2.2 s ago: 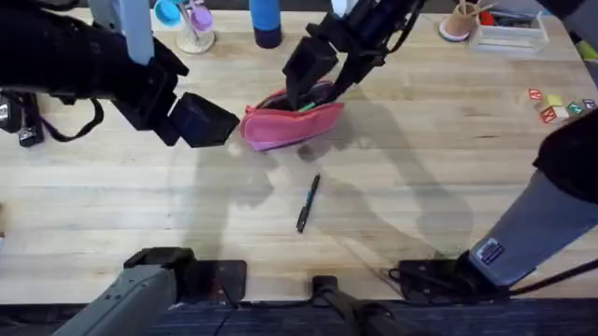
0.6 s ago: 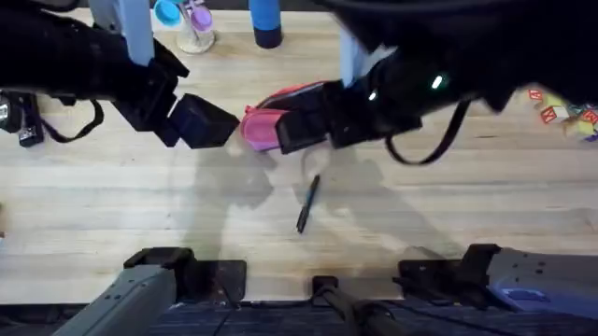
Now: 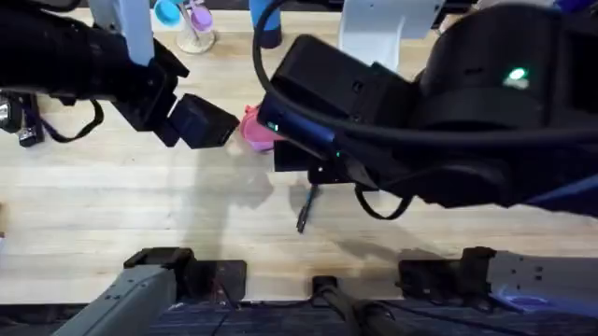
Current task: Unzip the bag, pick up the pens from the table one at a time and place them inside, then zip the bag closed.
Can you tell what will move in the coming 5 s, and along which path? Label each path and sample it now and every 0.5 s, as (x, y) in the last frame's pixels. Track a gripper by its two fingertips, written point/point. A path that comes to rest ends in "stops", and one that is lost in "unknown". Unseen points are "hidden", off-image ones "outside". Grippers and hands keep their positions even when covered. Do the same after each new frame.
black pen with blue label: (308, 203) (308, 203) (308, 203) (308, 203) (309, 204) (310, 203) (311, 179) (313, 126) (311, 91) (306, 86) (303, 93)
robot's right gripper: (301, 154)/(358, 154) (301, 166)/(351, 170) (293, 175)/(339, 179) (288, 178)/(330, 182) (305, 178)/(327, 181) (319, 178)/(319, 178) (322, 161)/(322, 161) (322, 89)/(322, 89) (331, 63)/(331, 64) (330, 65)/(330, 65) (328, 72)/(328, 72)

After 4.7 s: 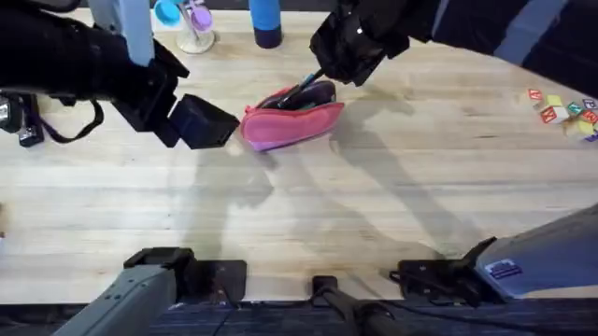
black pen with blue label: (305, 86) (303, 98) (296, 99) (294, 103) (293, 106) (293, 109) (293, 111) hidden hidden hidden hidden
robot's left gripper: (190, 73)/(232, 114) (190, 73)/(232, 114) (190, 73)/(232, 114) (190, 73)/(232, 114) (190, 73)/(232, 114) (190, 73)/(232, 114) (190, 73)/(232, 114) (175, 70)/(221, 108) (153, 55)/(198, 97) (175, 65)/(202, 106) (183, 80)/(202, 113)
robot's right gripper: (328, 66)/(328, 66) (327, 80)/(327, 80) (325, 90)/(325, 90) (312, 98)/(312, 98) (304, 105)/(304, 105) (288, 89)/(312, 123) (285, 89)/(313, 121) (272, 69)/(315, 89) (268, 66)/(314, 76) (268, 63)/(316, 59) (267, 47)/(318, 37)

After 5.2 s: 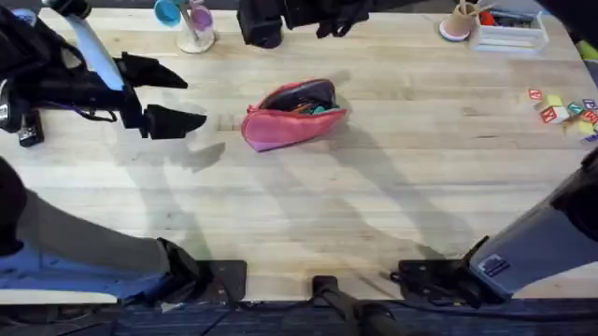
robot's right gripper: (263, 38)/(316, 29) (253, 46)/(303, 29) (236, 70)/(281, 50) (232, 73)/(276, 50) (216, 93)/(254, 58) (205, 81)/(244, 47) (214, 101)/(249, 70) (220, 110)/(252, 81) (231, 107)/(263, 81) (237, 116)/(267, 91) (239, 121)/(270, 97)

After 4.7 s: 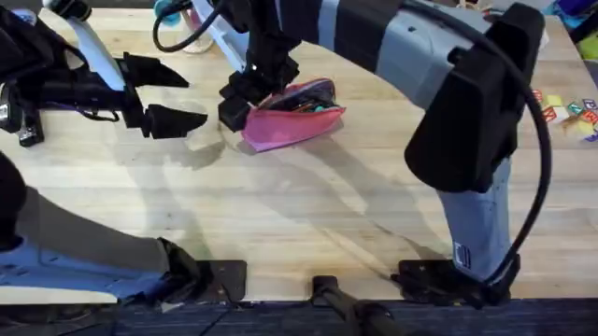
robot's right gripper: (241, 123)/(271, 98) (237, 121)/(265, 100) (241, 117)/(255, 107) (245, 113)/(251, 109) (248, 111)/(248, 111) (245, 101)/(245, 101) (244, 90)/(244, 90) (244, 102)/(258, 91) (234, 115)/(260, 81) (223, 106)/(248, 71) (223, 110)/(247, 76)

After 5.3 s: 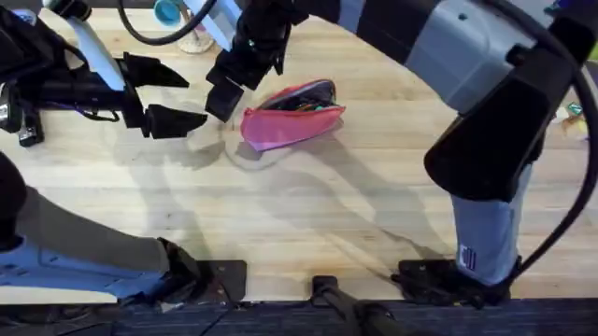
robot's left gripper: (189, 84)/(205, 113) (189, 84)/(205, 113) (189, 84)/(205, 113) (189, 84)/(205, 113) (189, 84)/(205, 113) (189, 84)/(205, 113) (189, 84)/(205, 113) (189, 84)/(205, 113) (193, 93)/(208, 118) (208, 101)/(220, 127) (234, 116)/(242, 144)
robot's right gripper: (223, 110)/(248, 77) (233, 116)/(257, 86) (237, 117)/(260, 91) (242, 111)/(252, 100) (246, 108)/(246, 107) (246, 108)/(246, 108) (246, 106)/(246, 106) (243, 98)/(243, 98) stops

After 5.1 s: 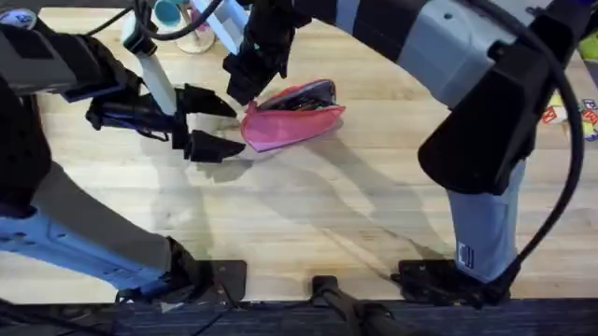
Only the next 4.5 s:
robot's left gripper: (236, 115)/(244, 142) (254, 116)/(258, 144) (256, 128)/(256, 128) (256, 128)/(256, 128) (255, 127)/(255, 127) (252, 108)/(257, 139) (195, 105)/(209, 127) (189, 107)/(203, 127) stops
robot's right gripper: (243, 98)/(243, 98) (243, 98)/(243, 98) (247, 97)/(247, 97) (249, 96)/(249, 96) (242, 91)/(262, 69) (240, 77)/(270, 45) (234, 96)/(264, 62) (218, 115)/(245, 76) (230, 136)/(253, 102) (237, 127)/(250, 110)

